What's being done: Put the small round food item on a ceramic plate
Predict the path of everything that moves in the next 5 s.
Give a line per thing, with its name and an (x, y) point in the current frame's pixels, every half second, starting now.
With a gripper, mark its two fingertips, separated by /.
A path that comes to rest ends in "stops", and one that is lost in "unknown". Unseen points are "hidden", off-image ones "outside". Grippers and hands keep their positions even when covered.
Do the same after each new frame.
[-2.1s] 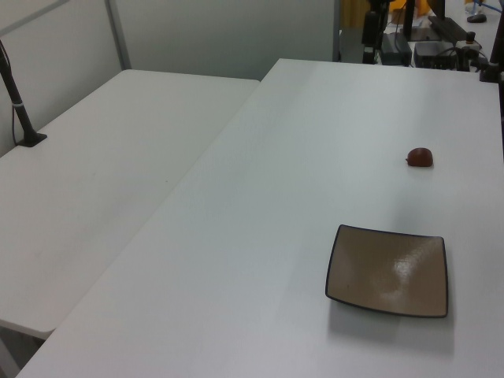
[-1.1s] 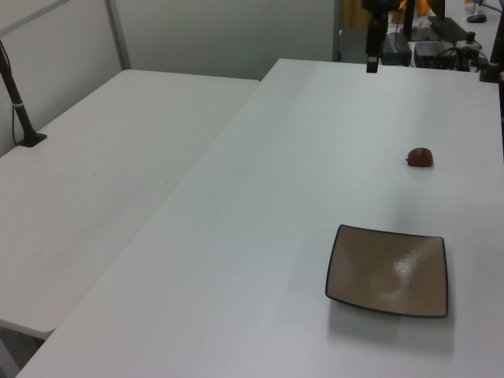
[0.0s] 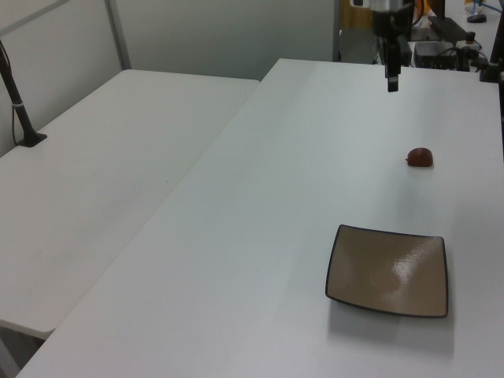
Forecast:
small reddish-brown food item: (420, 158) (420, 158) (420, 158) (420, 158) (420, 158) (420, 158) (420, 158) (420, 158) (418, 150) (415, 120) (409, 97)
gripper: (390, 79)/(393, 92) (399, 99)/(400, 113) (405, 118)/(407, 134) (411, 135)/(414, 153) (417, 146)/(421, 165) (419, 148)/(422, 167) (421, 151)/(424, 165) (422, 158)/(423, 161) (420, 152)/(421, 156) (416, 119)/(418, 122) (411, 95)/(413, 98)

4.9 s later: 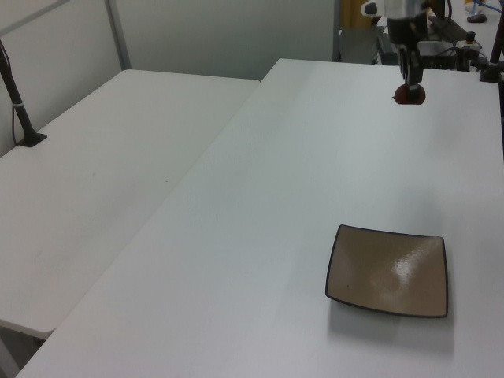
small reddish-brown food item: (409, 94) (407, 107) (409, 142) (395, 197) (385, 247) (382, 271) stops
gripper: (412, 97)/(413, 100) (408, 107)/(411, 110) (413, 140)/(415, 144) (397, 199)/(398, 204) (389, 250)/(390, 256) (385, 271)/(386, 278) (384, 257)/(386, 284) (375, 241)/(376, 269) (363, 149)/(353, 167) (389, 90)/(374, 103) (381, 69)/(373, 82)

